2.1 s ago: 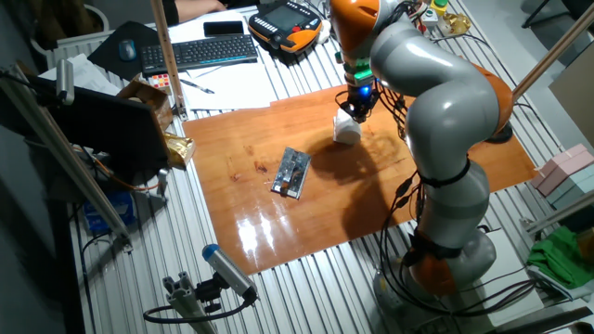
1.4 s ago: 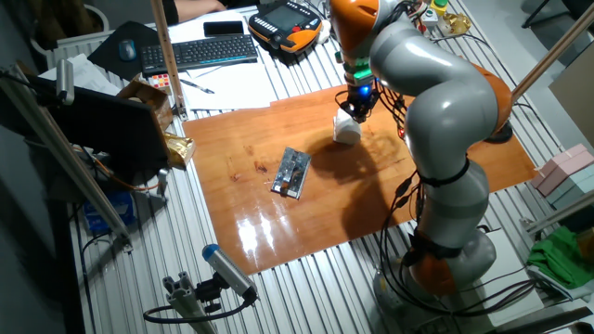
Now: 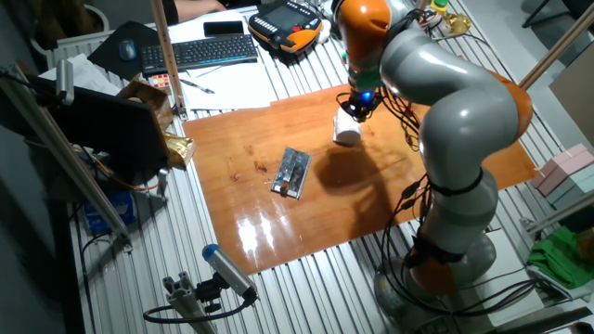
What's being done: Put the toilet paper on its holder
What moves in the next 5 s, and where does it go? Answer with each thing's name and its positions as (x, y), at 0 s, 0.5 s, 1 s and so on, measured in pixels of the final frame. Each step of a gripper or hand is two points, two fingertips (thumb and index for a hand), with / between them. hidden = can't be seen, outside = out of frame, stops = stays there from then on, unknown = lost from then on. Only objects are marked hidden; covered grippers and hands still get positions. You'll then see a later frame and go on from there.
black robot gripper: (344, 108)/(360, 121) (339, 111)/(360, 115) (335, 114)/(360, 112) (335, 116)/(361, 114) (336, 120)/(362, 118) (337, 123)/(362, 122) (337, 122)/(359, 122) (334, 119)/(354, 120) (332, 118)/(352, 121) (334, 114)/(355, 117) (335, 113)/(355, 116)

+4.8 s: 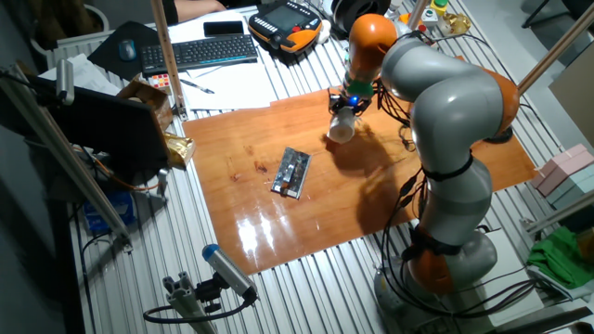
white toilet paper roll: (343, 124) (343, 124) (343, 124) (341, 124) (339, 124) (328, 128) (317, 132) (317, 133) (315, 134) (310, 137) (305, 140)
black robot gripper: (335, 113)/(355, 116) (335, 113)/(355, 117) (335, 113)/(355, 117) (334, 112)/(355, 116) (333, 112)/(353, 116) (322, 116)/(342, 120) (312, 120)/(332, 124) (311, 121)/(331, 124) (308, 122)/(329, 125) (303, 124)/(324, 128) (298, 127)/(319, 131)

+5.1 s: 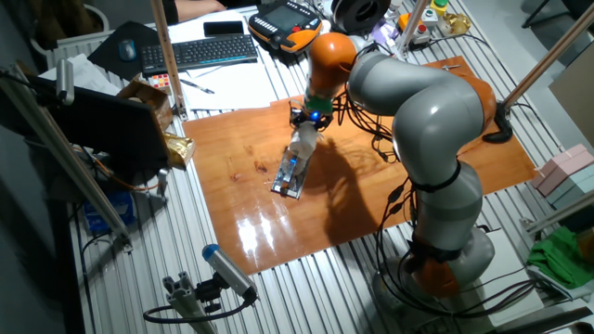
white toilet paper roll: (303, 140) (303, 139) (302, 139) (302, 138) (302, 136) (303, 130) (299, 125) (294, 122) (289, 118) (298, 124) (320, 138)
human hand: outside outside outside outside outside outside outside outside (261, 74)/(257, 88) (273, 83)/(276, 95) (253, 56)/(262, 69)

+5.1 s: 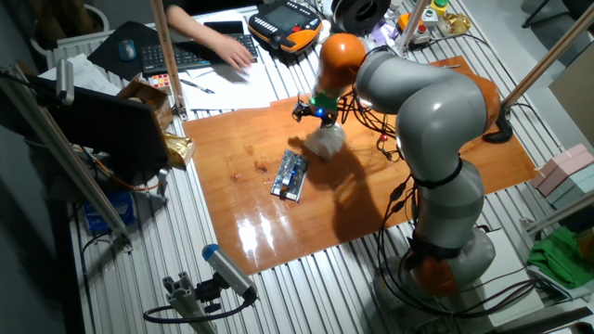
black robot gripper: (297, 119)/(323, 127) (303, 128)/(329, 135) (307, 124)/(336, 129) (316, 128)/(343, 131) (321, 139)/(347, 143) (322, 141)/(347, 145) (322, 143)/(347, 148) (322, 143)/(346, 147) stops
human hand: (243, 45)/(253, 58) (199, 13)/(207, 26) (190, 11)/(196, 19) (185, 13)/(190, 23) stops

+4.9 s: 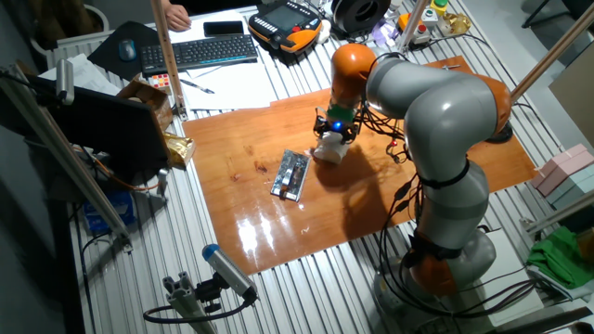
white toilet paper roll: (331, 147) (331, 147) (332, 147) (333, 147) (333, 147) (331, 144) (327, 139) (317, 137) (310, 139) (305, 144) (304, 145)
black robot gripper: (320, 138)/(345, 143) (319, 140)/(345, 145) (320, 142)/(346, 147) (321, 144)/(346, 147) (323, 141)/(344, 146) (323, 138)/(342, 142) (319, 132)/(339, 136) (310, 129)/(329, 134) (302, 131)/(320, 135) (297, 135)/(316, 139) (296, 136)/(314, 140)

